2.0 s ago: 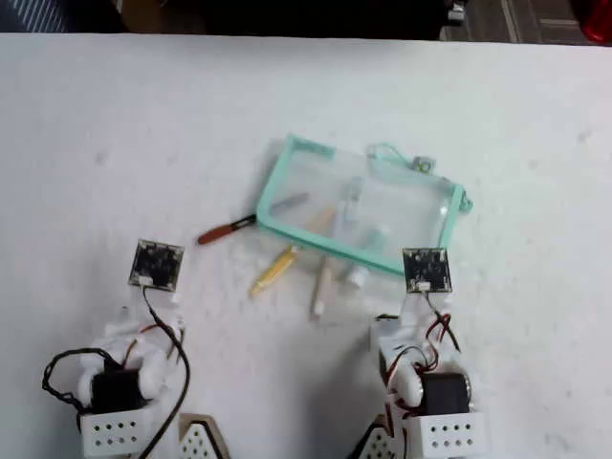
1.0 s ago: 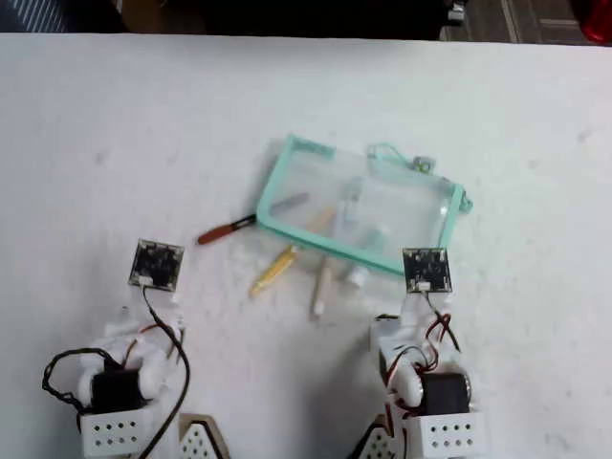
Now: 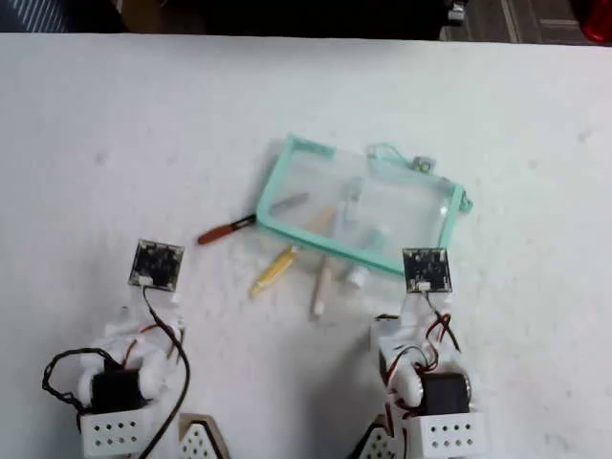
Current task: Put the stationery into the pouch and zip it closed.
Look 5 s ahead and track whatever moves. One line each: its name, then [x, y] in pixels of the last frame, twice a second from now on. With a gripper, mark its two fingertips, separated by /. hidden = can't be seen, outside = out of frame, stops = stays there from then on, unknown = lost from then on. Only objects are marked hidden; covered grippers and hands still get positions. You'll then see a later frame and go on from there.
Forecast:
left gripper: [150, 286]/[157, 287] [152, 286]/[159, 287] [154, 286]/[161, 288] [156, 283]/[162, 285] [154, 270]/[161, 272] [147, 236]/[155, 236] [156, 237]/[163, 238] [158, 239]/[164, 241] [159, 239]/[166, 241] [168, 241]/[175, 243] [185, 246]/[191, 249]
right gripper: [404, 299]/[431, 296] [404, 299]/[431, 296] [404, 299]/[431, 296] [403, 299]/[431, 296] [400, 299]/[428, 296] [400, 299]/[427, 296] [392, 272]/[437, 271] [386, 235]/[439, 236] [405, 240]/[426, 240] [449, 229]/[470, 232] [471, 220]/[495, 222]

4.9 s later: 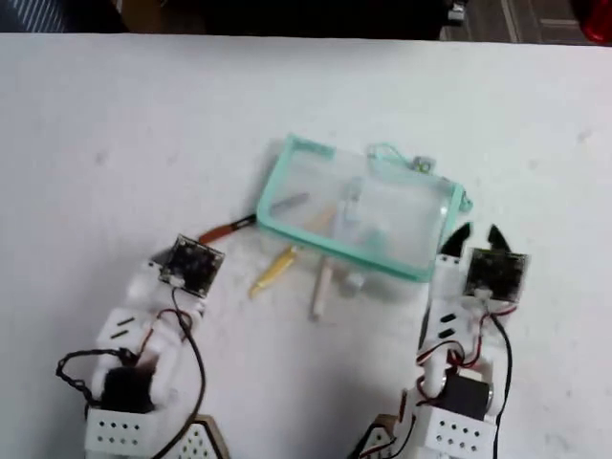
clear pouch with mint trim: [361, 208] [361, 208] [361, 208] [334, 200] [317, 196] [313, 180] [311, 177] [309, 178] [294, 176] [293, 174] [297, 168]
teal and white glue stick: [367, 257] [367, 257] [367, 257] [353, 252] stops
right gripper: [471, 222]/[492, 225] [475, 211]/[503, 213] [480, 201]/[514, 201] [441, 185]/[477, 187] [418, 182]/[449, 177] [403, 184]/[427, 174] [404, 183]/[425, 174] [408, 180]/[428, 176] [397, 175]/[410, 173] [397, 161]/[408, 159] [391, 83]/[404, 79]

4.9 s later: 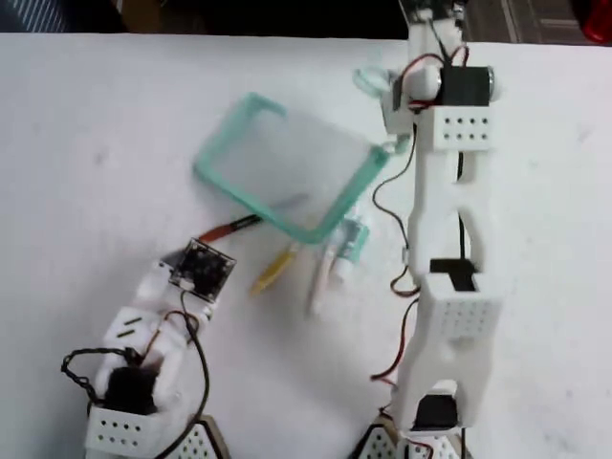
clear pouch with mint trim: [290, 169] [325, 163] [356, 200] [388, 239] [373, 271] [306, 284] [308, 275] [315, 285] [290, 304] [213, 286] [213, 288]
left gripper: [194, 247]/[201, 251] [194, 247]/[201, 251] [194, 247]/[201, 251] [194, 247]/[201, 251] [194, 247]/[201, 251] [186, 239]/[192, 243] [143, 217]/[149, 220] [120, 243]/[125, 246] [196, 238]/[202, 242] [254, 265]/[261, 271] [276, 278]/[281, 283]
right gripper: [399, 99]/[410, 96] [362, 20]/[379, 15] [375, 43]/[394, 38] [392, 73]/[412, 68] [362, 132]/[382, 124] [293, 196]/[310, 183] [330, 125]/[354, 112] [332, 129]/[359, 120] [285, 155]/[308, 140] [209, 147]/[229, 130] [216, 174]/[234, 159]

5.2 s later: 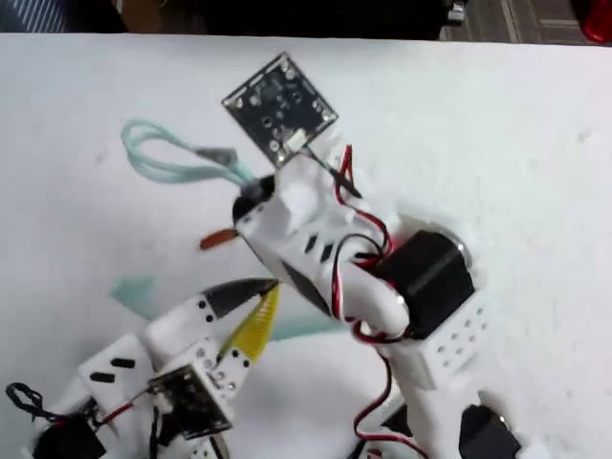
clear pouch with mint trim: [234, 295] [254, 311] [229, 292] [221, 291] [212, 290] [218, 282] [236, 292] [242, 295] [246, 290] [257, 292] [259, 295]
left gripper: [274, 279]/[279, 284] [217, 288]/[236, 301] [225, 319]/[247, 348] [217, 299]/[250, 330] [210, 280]/[254, 312] [177, 288]/[233, 321] [191, 280]/[244, 315] [199, 279]/[250, 315] [204, 274]/[256, 307] [202, 269]/[253, 302] [194, 269]/[246, 306]
right gripper: [241, 195]/[258, 182] [257, 204]/[275, 189] [227, 155]/[246, 138] [233, 180]/[251, 165] [239, 206]/[256, 192] [249, 217]/[265, 204] [234, 223]/[250, 210] [209, 204]/[226, 190] [195, 185]/[212, 168] [173, 182]/[193, 163] [185, 196]/[206, 176]

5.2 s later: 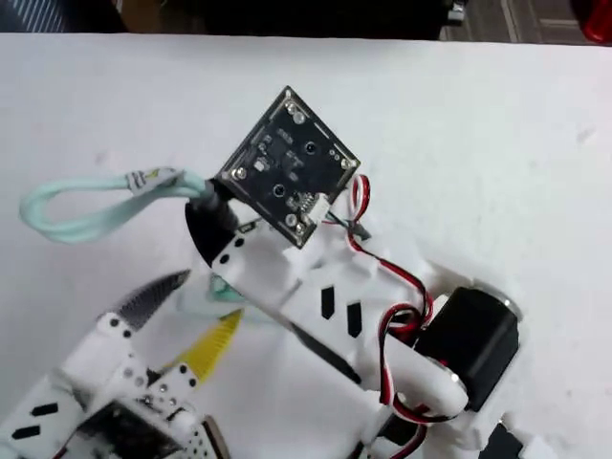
clear pouch with mint trim: [260, 296] [268, 300] [271, 302] [251, 287] [254, 273] [258, 260] [263, 249] [270, 239] stops
left gripper: [190, 270]/[243, 308] [213, 261]/[268, 311] [246, 274]/[297, 335] [251, 260]/[276, 295] [245, 255]/[264, 286] [238, 252]/[258, 279] stops
right gripper: [190, 201]/[211, 181] [220, 224]/[240, 200] [216, 222]/[236, 198] [204, 193]/[225, 172] [260, 153]/[282, 137] [265, 145]/[286, 132] [284, 133]/[305, 123] [323, 116]/[344, 108] [334, 110]/[356, 104] [332, 130]/[361, 124] [325, 154]/[351, 148]

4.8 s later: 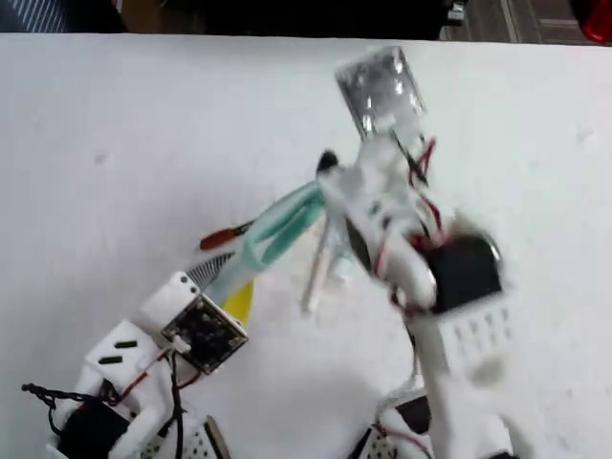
clear pouch with mint trim: [272, 239] [272, 240] [272, 239] [279, 251] [288, 255] [298, 258] [299, 261] [298, 263] [299, 262] [274, 233] [174, 196]
yellow pen: hidden hidden hidden hidden hidden [287, 244] [294, 241] [311, 233] stops
left gripper: [235, 251]/[254, 276] [235, 251]/[254, 276] [235, 251]/[254, 277] [239, 255]/[279, 284] [251, 259]/[284, 285] [266, 263]/[284, 286] [266, 266]/[283, 290] [265, 268]/[283, 295] [265, 269]/[282, 294] [230, 247]/[251, 271] [134, 238]/[169, 246]
right gripper: [328, 151]/[363, 145] [319, 158]/[333, 151] [335, 187]/[347, 183] [325, 183]/[338, 177] [330, 173]/[342, 167] [338, 161]/[349, 156] [325, 233]/[346, 214] [283, 279]/[301, 251] [250, 297]/[268, 268] [317, 208]/[351, 178] [314, 214]/[353, 186]

